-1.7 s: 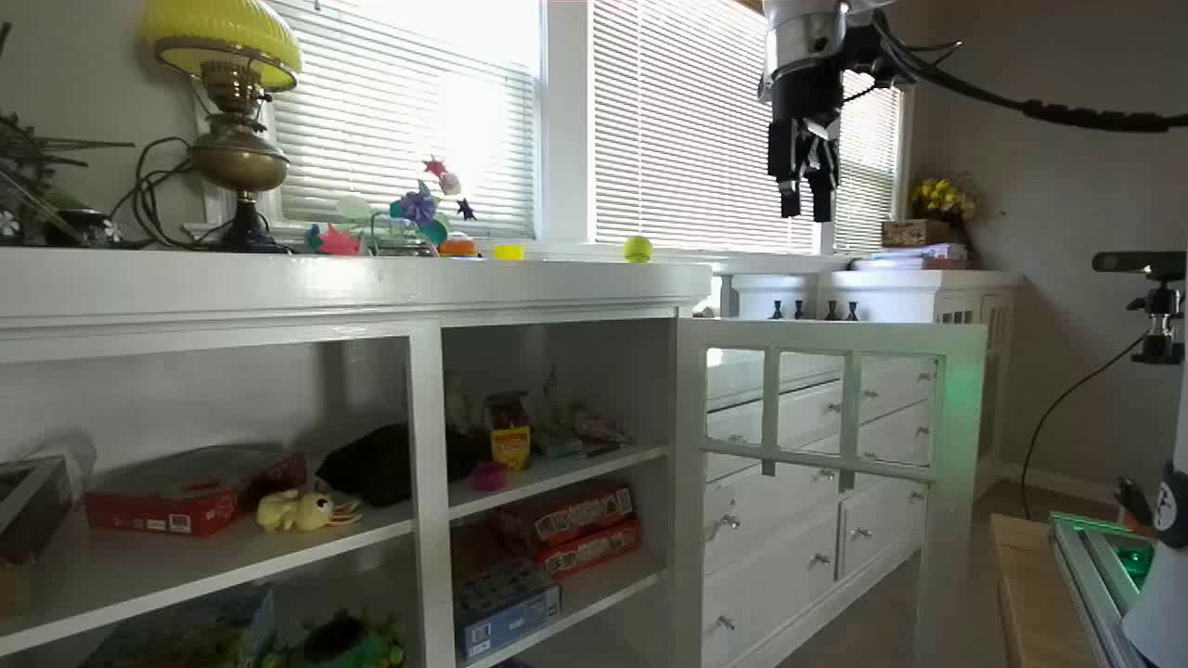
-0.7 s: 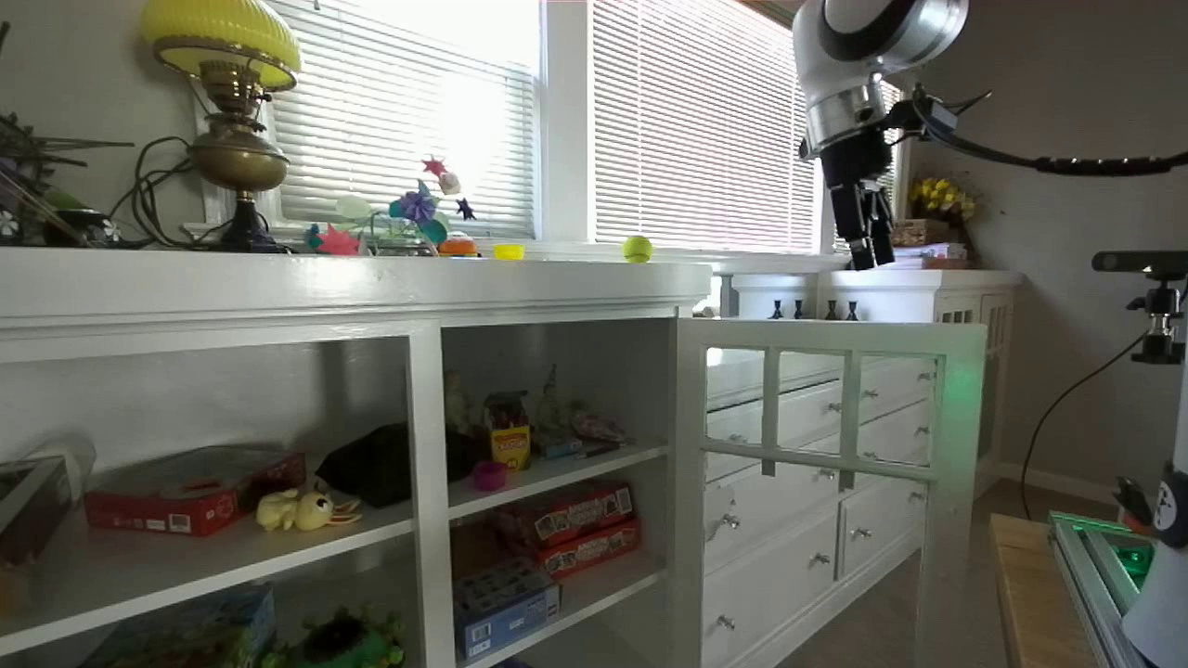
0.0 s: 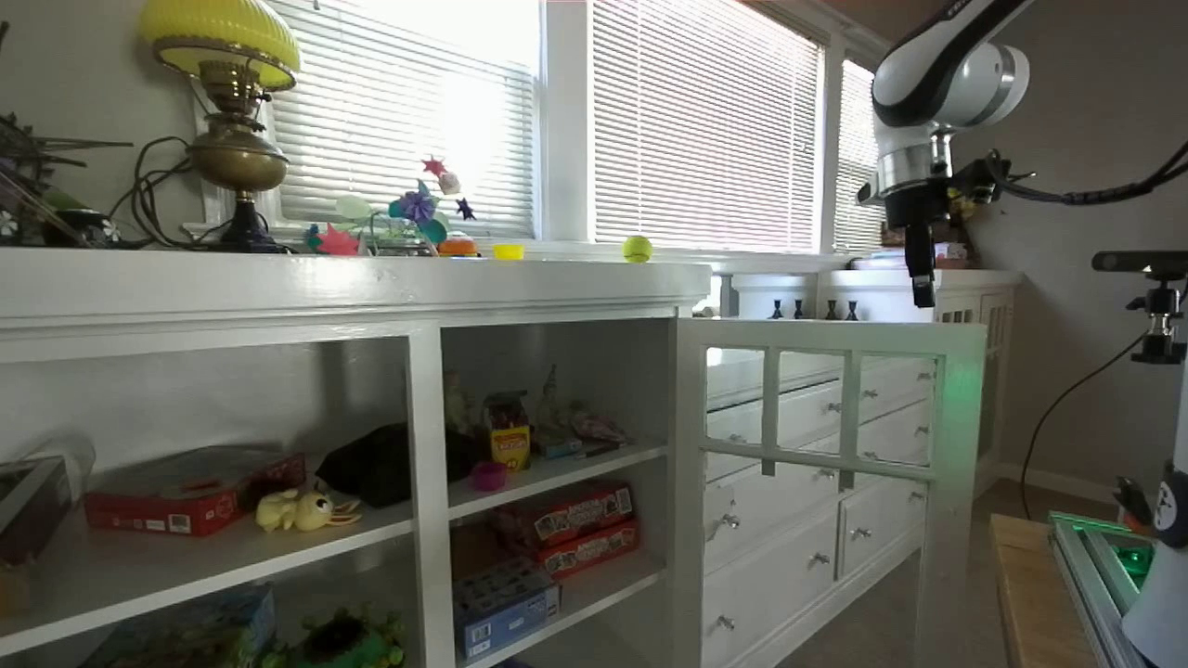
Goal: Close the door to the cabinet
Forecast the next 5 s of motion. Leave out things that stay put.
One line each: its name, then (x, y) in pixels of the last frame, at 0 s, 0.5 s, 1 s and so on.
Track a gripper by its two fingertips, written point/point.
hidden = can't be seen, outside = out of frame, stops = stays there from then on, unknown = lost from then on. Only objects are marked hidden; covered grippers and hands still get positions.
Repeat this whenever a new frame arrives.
white glass-paned cabinet door: (824, 508) (824, 508) (824, 508) (824, 508) (824, 508) (824, 508) (824, 508) (823, 511) (819, 515) (809, 519) (798, 523)
gripper: (927, 306)/(924, 305) (925, 310)/(920, 312) (922, 290)/(923, 303) (904, 291)/(905, 307) (897, 306)/(898, 319) (892, 317)/(896, 327) (894, 325)/(899, 334) (884, 330)/(892, 338) (859, 341)/(877, 343) (835, 344)/(864, 342) (818, 340)/(853, 333)

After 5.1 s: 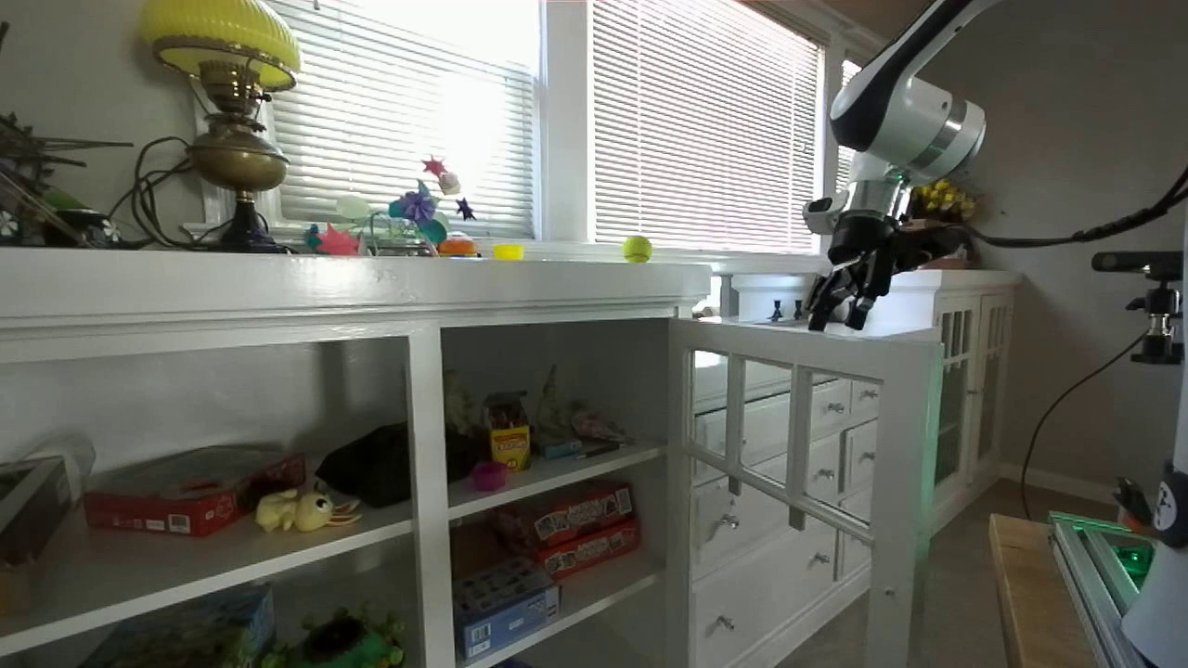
white glass-paned cabinet door: (796, 523) (792, 524) (788, 525) (786, 525) (778, 527) (757, 529) (716, 531) (664, 531) (640, 529) (617, 527) (594, 525)
gripper: (818, 338)/(853, 330) (813, 332)/(858, 316) (832, 337)/(872, 330) (830, 353)/(871, 352) (799, 357)/(840, 363) (764, 352)/(800, 359) (724, 344)/(743, 350) (688, 348)/(683, 354) (664, 337)/(646, 340) (652, 337)/(626, 339) (641, 337)/(610, 336)

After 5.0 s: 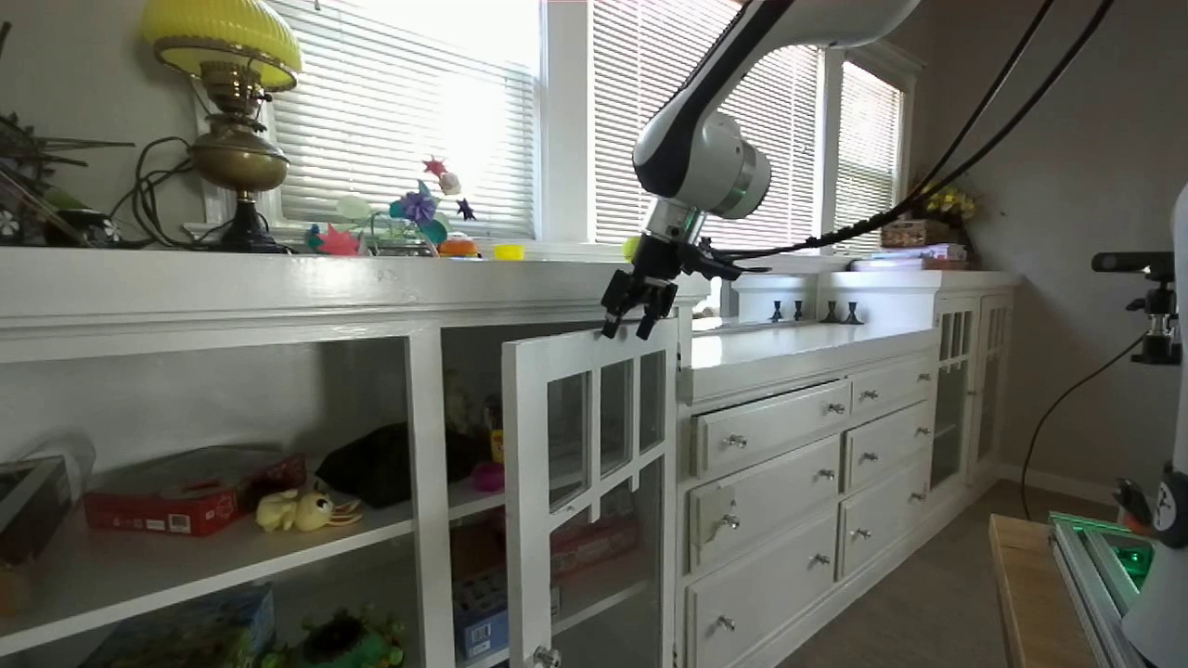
white glass-paned cabinet door: (594, 525) (585, 522) (585, 521) (585, 521) (585, 521) (585, 521) (585, 521) (582, 520) (578, 519) (571, 517) (564, 514)
gripper: (641, 337)/(610, 336) (636, 340)/(604, 339) (649, 339)/(621, 345) (620, 327)/(595, 340) (620, 330)/(596, 344) (609, 344)/(577, 355) (586, 350)/(550, 359) (596, 361)/(564, 371) (603, 359)/(572, 369) (599, 350)/(568, 357) (597, 346)/(565, 353)

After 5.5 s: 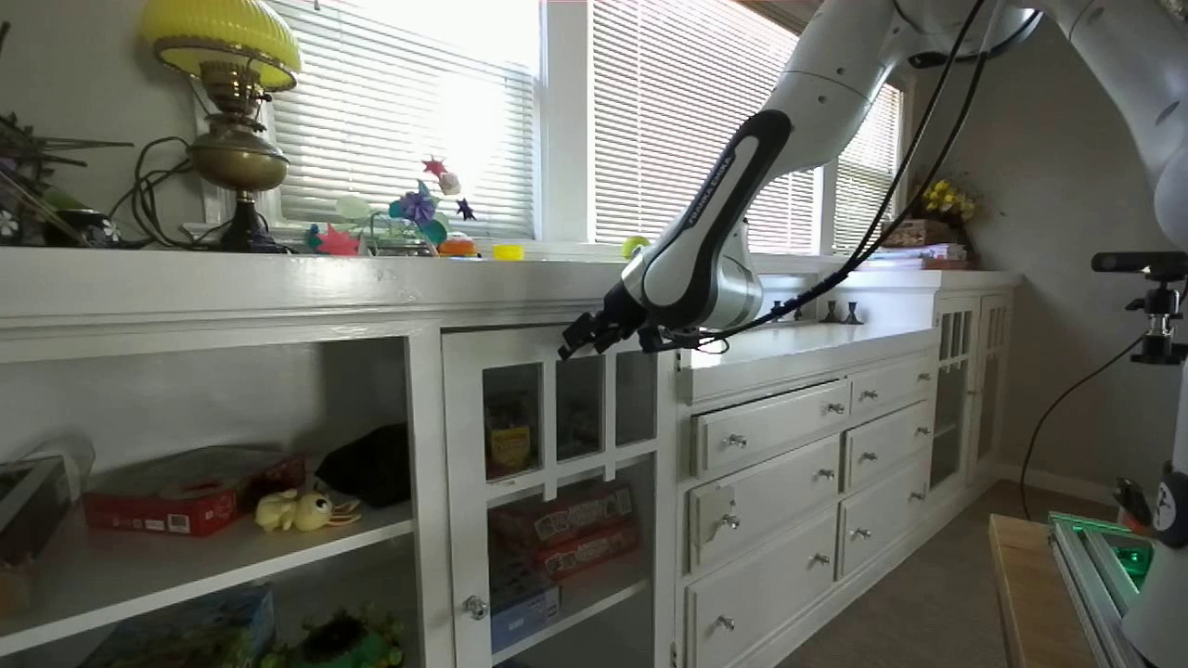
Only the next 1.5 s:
gripper: (595, 350)/(563, 355) (606, 398)/(572, 402) (658, 435)/(624, 443) (665, 428)/(632, 442)

